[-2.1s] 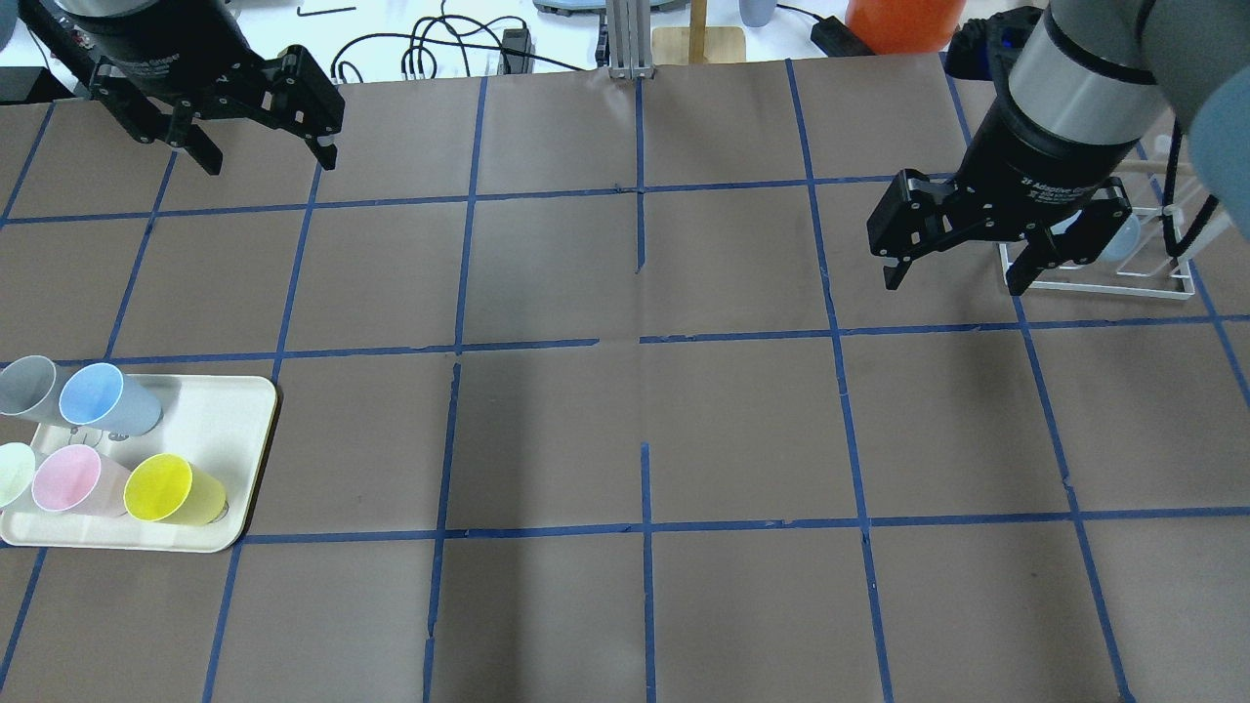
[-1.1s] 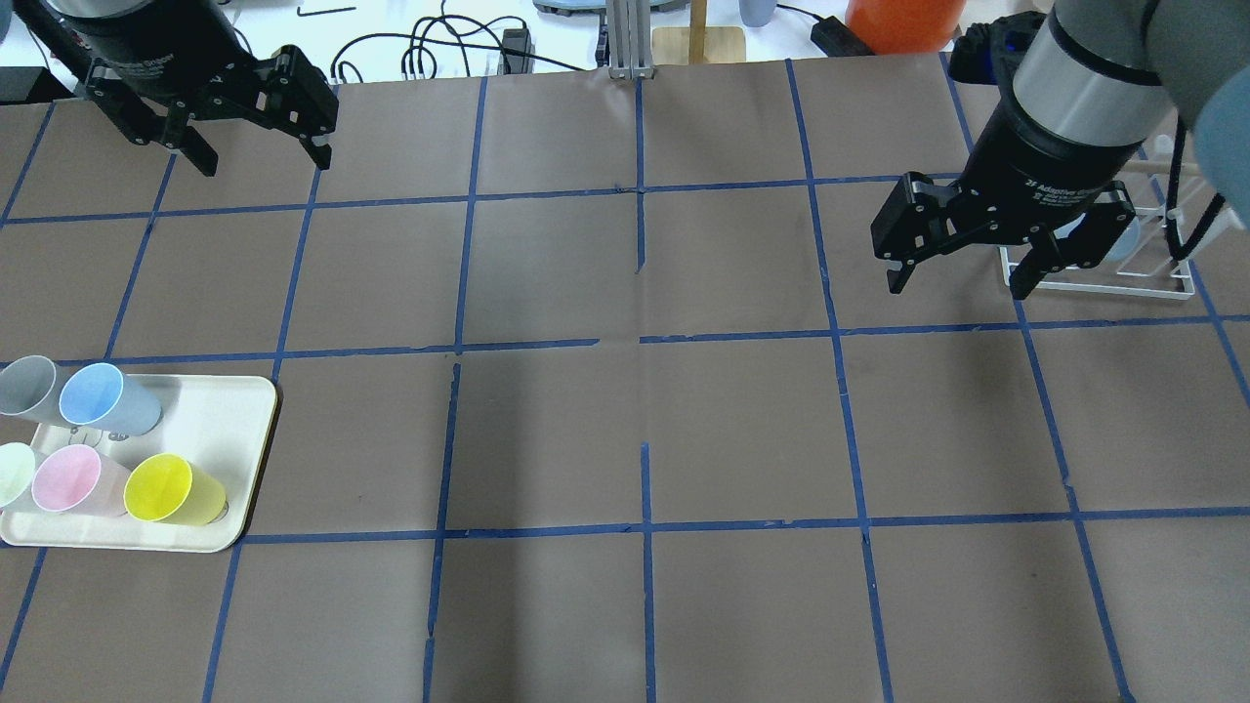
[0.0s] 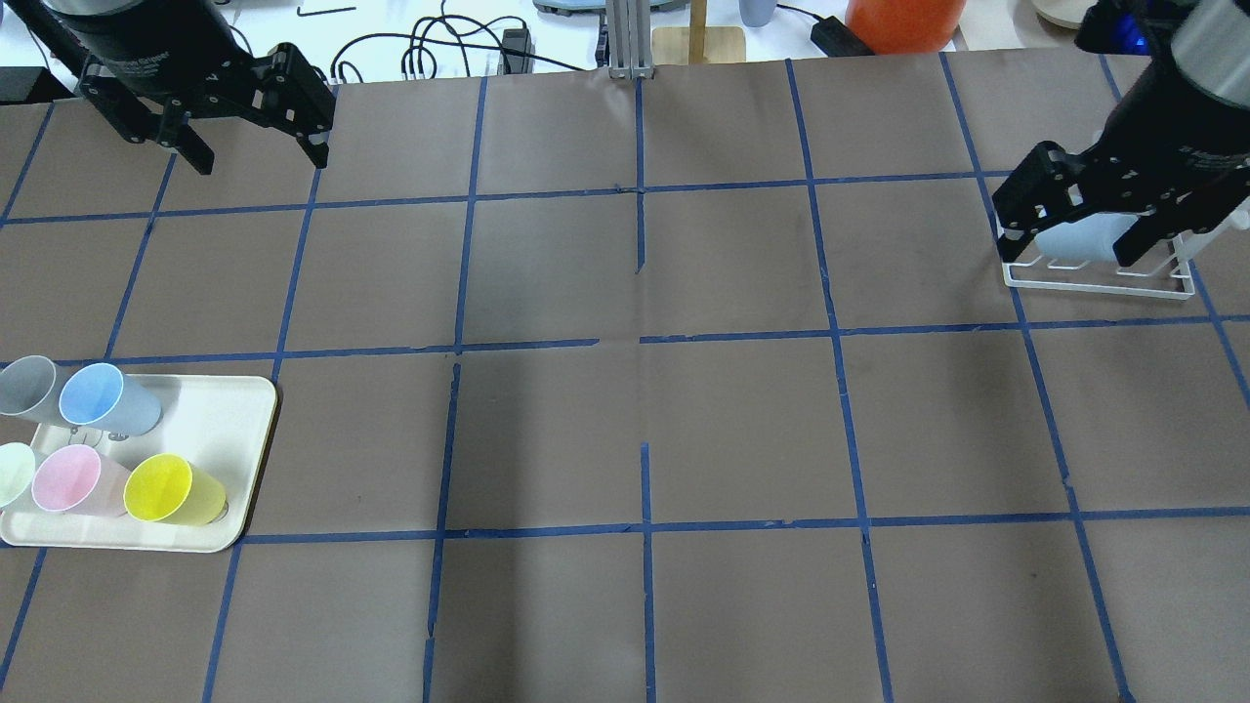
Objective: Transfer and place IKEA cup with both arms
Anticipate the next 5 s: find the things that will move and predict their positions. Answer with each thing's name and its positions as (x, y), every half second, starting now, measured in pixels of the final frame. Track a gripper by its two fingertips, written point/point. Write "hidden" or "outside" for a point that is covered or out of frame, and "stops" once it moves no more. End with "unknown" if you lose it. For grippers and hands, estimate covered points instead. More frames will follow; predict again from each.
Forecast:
robot's right gripper: (1009, 254)/(1117, 257) (1102, 258)/(1195, 244) (1129, 280)/(1207, 254) (1117, 291)/(1187, 265) (1107, 284)/(1175, 259) (1092, 280)/(1159, 256) (1087, 271)/(1152, 248) (1084, 264)/(1150, 242) (1085, 263)/(1143, 245) (1090, 263)/(1135, 248) (1108, 254)/(1123, 249)

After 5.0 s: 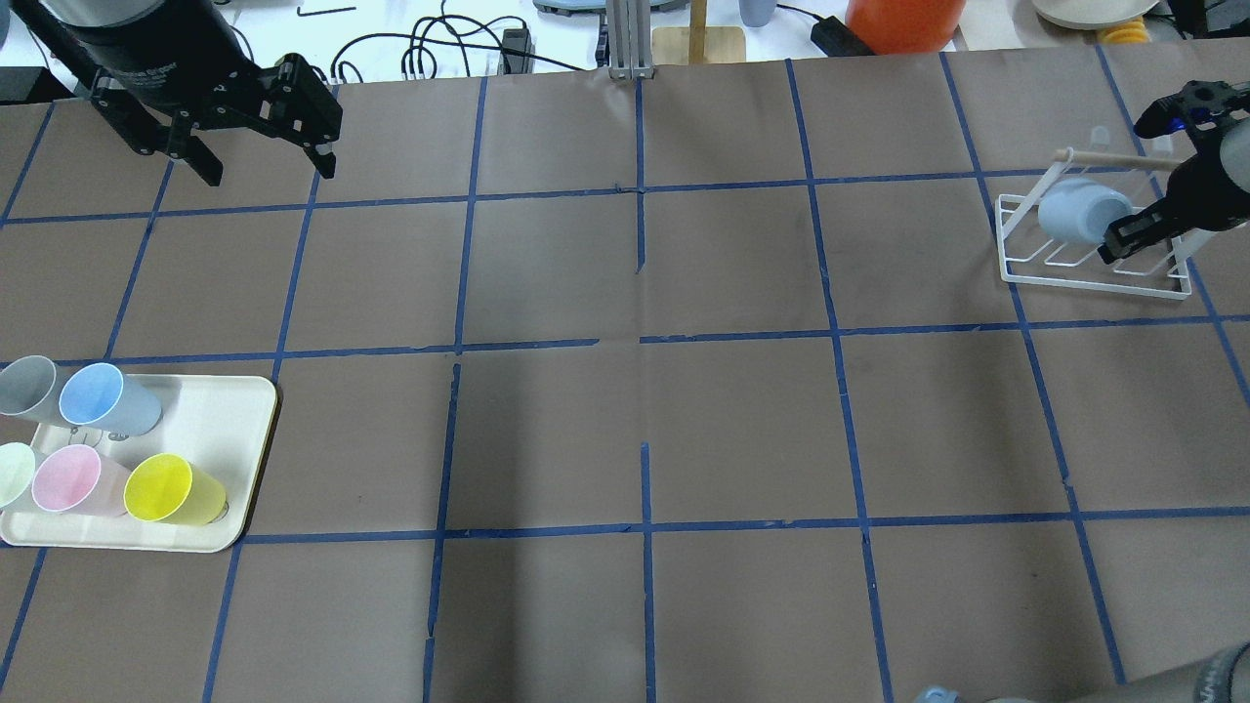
light blue cup: (1086, 213) (1087, 231) (1083, 237) (1080, 240) (1082, 244) (1084, 244) (1081, 244) (1077, 244) (1079, 243) (1096, 225) (1119, 217)
robot's right gripper: (1108, 254)/(1123, 249) (1096, 256)/(1135, 244) (1081, 257)/(1148, 236) (1064, 249)/(1130, 229) (1070, 234)/(1137, 214) (1063, 231)/(1130, 213) (1063, 229)/(1122, 213) (1063, 230)/(1118, 216) (1067, 230)/(1114, 218) (1084, 211)/(1132, 199) (1103, 202)/(1152, 190)

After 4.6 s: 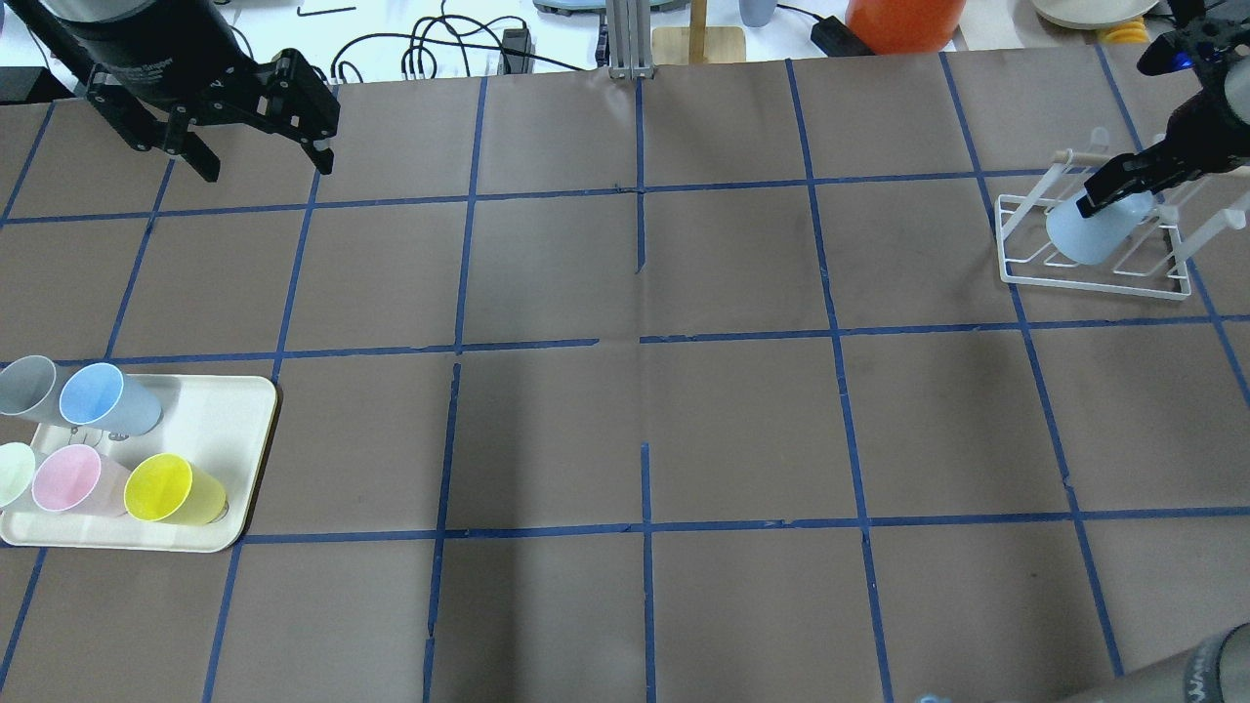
light blue cup: (1100, 221) (1123, 216) (1139, 207) (1043, 182) (892, 140) (709, 77) (623, 33) (592, 45) (561, 71) (555, 66) (539, 76)
robot's left gripper: (220, 173)/(324, 164) (218, 171)/(323, 163) (216, 170)/(321, 161) (223, 164)/(323, 146) (248, 125)/(308, 58) (326, 64)/outside (387, 66)/outside (407, 18)/outside (479, 25)/outside (496, 63)/outside (512, 70)/outside
robot's right gripper: (1088, 208)/(1136, 196) (1108, 201)/(1158, 189) (1135, 193)/(1189, 179) (1108, 169)/(1162, 156) (891, 115)/(935, 130) (685, 28)/(716, 92) outside/(643, 69) (603, 9)/(610, 99) (577, 24)/(588, 115) (573, 18)/(584, 111) (556, 28)/(569, 121)

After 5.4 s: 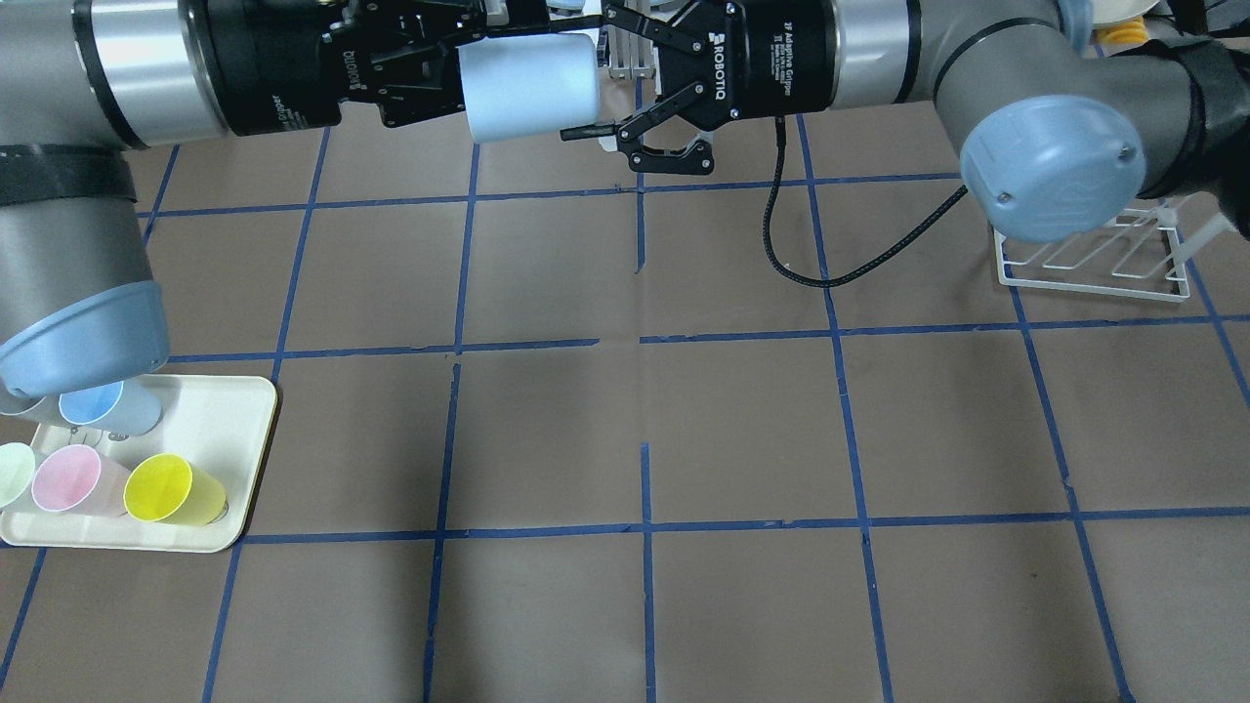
light blue cup: (527, 86) (529, 84) (528, 70) (496, 57) (409, 93) (254, 189) (164, 293) (159, 341) (186, 366) (200, 380) (221, 394)
robot's left gripper: (538, 59)/(550, 7) (544, 38)/(549, 25) (545, 31)/(546, 27) (516, 20)/(517, 16) (434, 56)/(436, 53) (291, 173)/(295, 171) (191, 301)/(195, 302) (190, 363)/(193, 364) (219, 376)/(221, 377) (228, 388)/(231, 388) (208, 382)/(246, 392)
robot's right gripper: (546, 35)/(560, 128) (545, 35)/(559, 128) (555, 1)/(574, 135) outside/(634, 100) (730, 35)/(753, 142) (799, 123)/(851, 207) (818, 210)/(902, 263) (872, 270)/(978, 285) (881, 287)/(988, 292) stops

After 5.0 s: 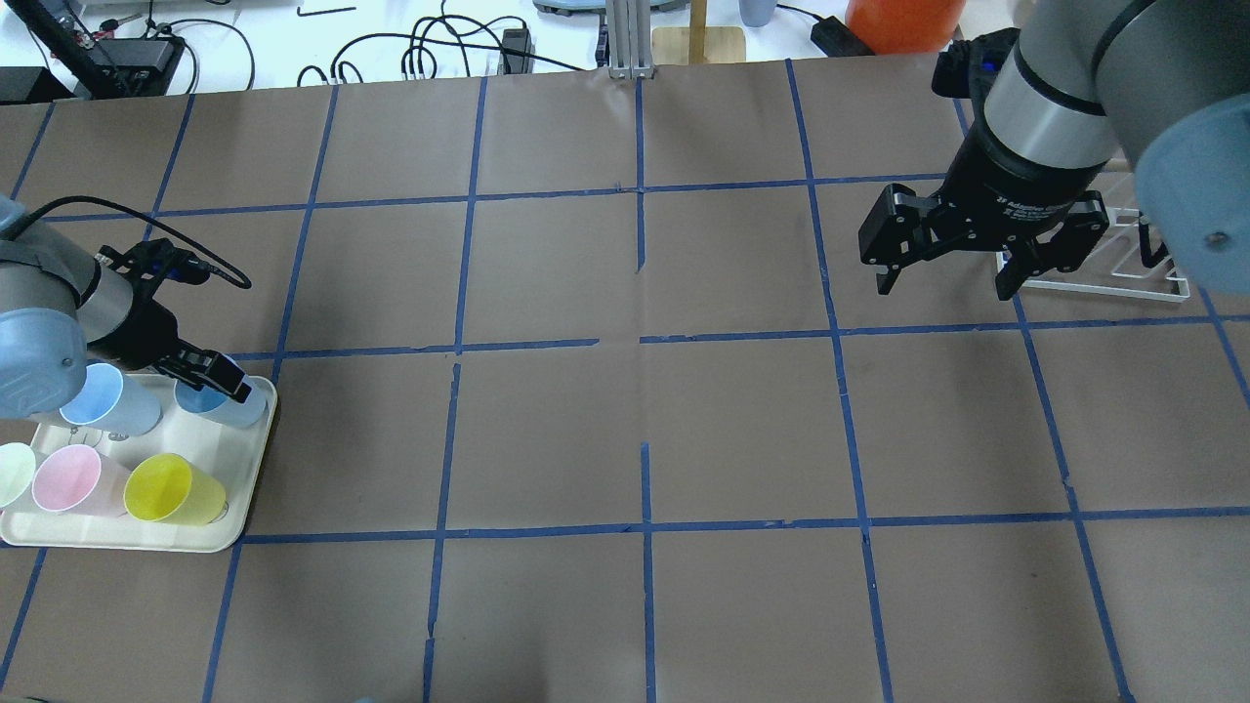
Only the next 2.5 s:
robot's left gripper: (208, 382)/(246, 392) (172, 329)/(238, 335) (245, 210)/(330, 202) (291, 194)/(390, 188) (257, 219)/(362, 211) (248, 208)/(353, 199)

